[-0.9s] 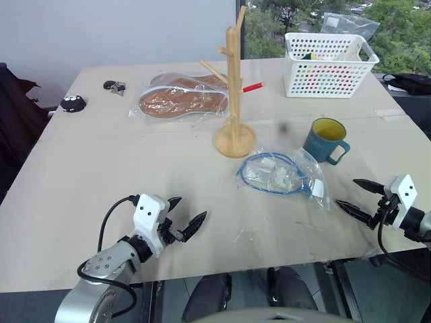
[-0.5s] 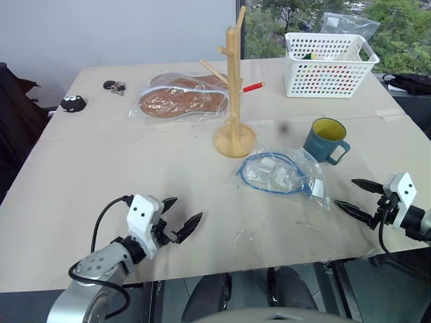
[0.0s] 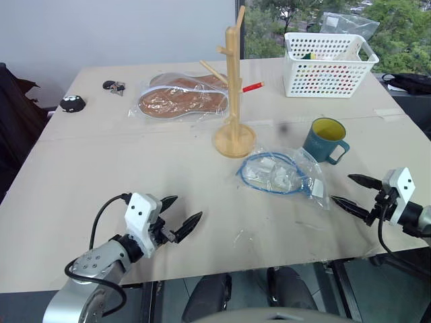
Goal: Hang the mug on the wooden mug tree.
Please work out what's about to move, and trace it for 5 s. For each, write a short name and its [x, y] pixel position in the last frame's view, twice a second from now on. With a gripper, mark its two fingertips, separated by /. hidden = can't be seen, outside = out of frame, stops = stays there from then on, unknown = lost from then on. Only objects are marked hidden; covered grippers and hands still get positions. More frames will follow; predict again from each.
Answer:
teal mug with yellow interior: [326, 141] [326, 141] [326, 141] [330, 142] [330, 142] [330, 141] [327, 140] [328, 140] [326, 138] [319, 132] [309, 125]
clear plastic bag with blue cable: [283, 174] [283, 174] [280, 174] [294, 188] [372, 191] [405, 169] stops
left gripper: [178, 196]/[203, 211] [201, 173]/[220, 201] [207, 175]/[224, 206] [224, 171]/[237, 208] [251, 170]/[256, 212] [260, 168]/[266, 211] [260, 169]/[268, 210] [260, 159]/[271, 198] [258, 155]/[271, 192] [247, 143]/[265, 176] [232, 132]/[257, 157]
right gripper: [348, 176]/[330, 196] [313, 163]/[291, 181] [300, 173]/[290, 181] [313, 198]/[312, 201] [399, 200]/[399, 202] outside [395, 151]/[378, 161] [356, 153]/[340, 159] [343, 150]/[331, 154] [335, 138]/[328, 142] [325, 121]/[320, 125]

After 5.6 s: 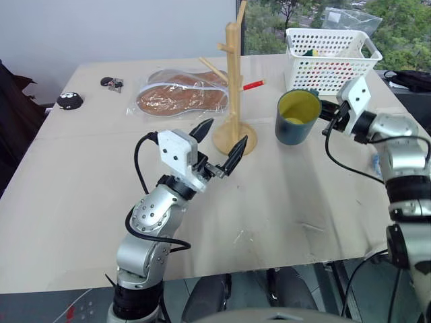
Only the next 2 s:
teal mug with yellow interior: [298, 116] [282, 105] [266, 101] [254, 106] [247, 110]
left gripper: [213, 118]/[247, 135] [199, 113]/[236, 127] [197, 116]/[236, 128] [196, 122]/[234, 134] [191, 144]/[225, 157]
right gripper: [313, 100]/[312, 106] [293, 80]/[292, 88] [272, 71]/[272, 80] [268, 67]/[268, 85] [314, 81]/[301, 111]

